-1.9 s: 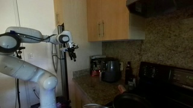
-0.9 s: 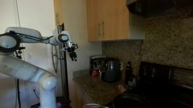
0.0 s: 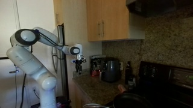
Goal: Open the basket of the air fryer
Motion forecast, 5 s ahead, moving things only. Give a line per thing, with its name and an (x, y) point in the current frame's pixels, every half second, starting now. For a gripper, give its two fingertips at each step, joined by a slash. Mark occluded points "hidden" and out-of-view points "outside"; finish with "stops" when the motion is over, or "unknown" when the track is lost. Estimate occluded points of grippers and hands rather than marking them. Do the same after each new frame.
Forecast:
gripper: (80, 74)/(77, 72) (84, 77)/(82, 75) (89, 75)/(87, 73) (93, 75)/(91, 73) (96, 75)/(93, 74) (99, 75)/(96, 73) (101, 75)/(99, 73) (104, 76)/(101, 73) (104, 76)/(101, 74) stops

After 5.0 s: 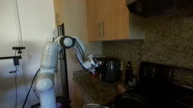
gripper: (104, 76)/(101, 75) (103, 76)/(101, 75) (103, 74)/(100, 73) (103, 74)/(101, 73) (102, 74)/(101, 74) (101, 75)/(99, 74) (100, 73)/(99, 73) (101, 75)/(98, 73) (101, 75)/(98, 74) (103, 75)/(100, 73) (103, 77)/(101, 75)

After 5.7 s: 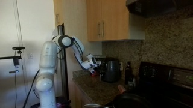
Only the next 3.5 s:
gripper: (103, 76)/(101, 75) (101, 76)/(100, 76) (99, 76)/(98, 76) (99, 77)/(98, 76) (98, 77)/(97, 76) (98, 77)/(97, 77) (98, 78)/(96, 77) (100, 75)/(97, 75)

